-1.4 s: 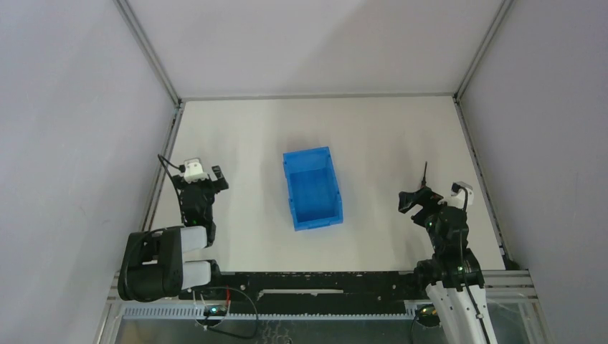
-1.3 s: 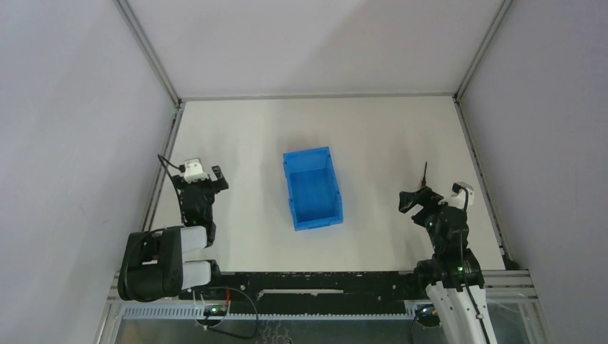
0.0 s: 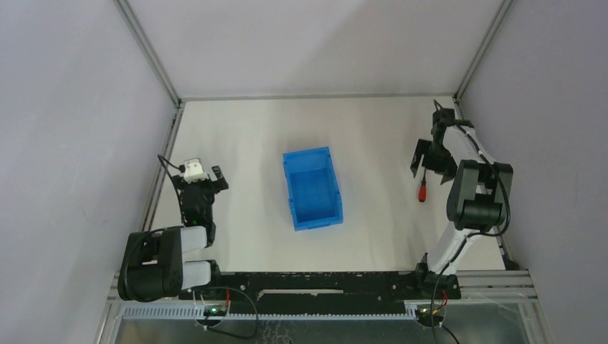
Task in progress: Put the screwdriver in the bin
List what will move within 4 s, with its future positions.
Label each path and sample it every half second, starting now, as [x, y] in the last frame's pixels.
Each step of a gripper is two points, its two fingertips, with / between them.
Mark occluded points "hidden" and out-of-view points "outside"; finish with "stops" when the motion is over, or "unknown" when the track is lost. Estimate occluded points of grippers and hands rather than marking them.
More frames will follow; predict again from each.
red-handled screwdriver: [424, 183] [397, 174] [366, 162] [322, 171] [315, 193] stops
right gripper: [414, 177]/[441, 184] [390, 174]/[408, 178] [362, 164]/[371, 164] [320, 172]/[325, 170] [313, 195]/[318, 194] [313, 201]/[320, 200] [309, 185]/[328, 182] [339, 182]/[366, 181] [379, 211]/[399, 217]

